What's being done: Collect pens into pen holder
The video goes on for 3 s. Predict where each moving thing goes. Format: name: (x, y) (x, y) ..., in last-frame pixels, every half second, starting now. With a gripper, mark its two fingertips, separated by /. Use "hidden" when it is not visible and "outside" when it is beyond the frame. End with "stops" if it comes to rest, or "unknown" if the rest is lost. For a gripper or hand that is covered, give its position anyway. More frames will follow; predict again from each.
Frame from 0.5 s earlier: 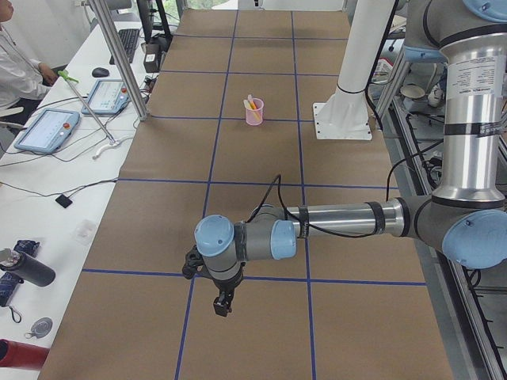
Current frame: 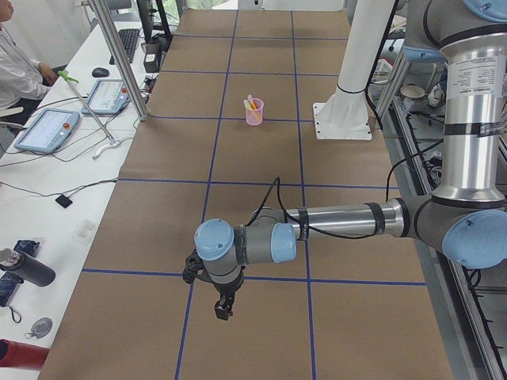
robot's left gripper: (230, 313)/(240, 283) (227, 309)/(238, 279) (227, 307)/(237, 277) (225, 294)/(233, 265) (223, 290)/(232, 261) stops

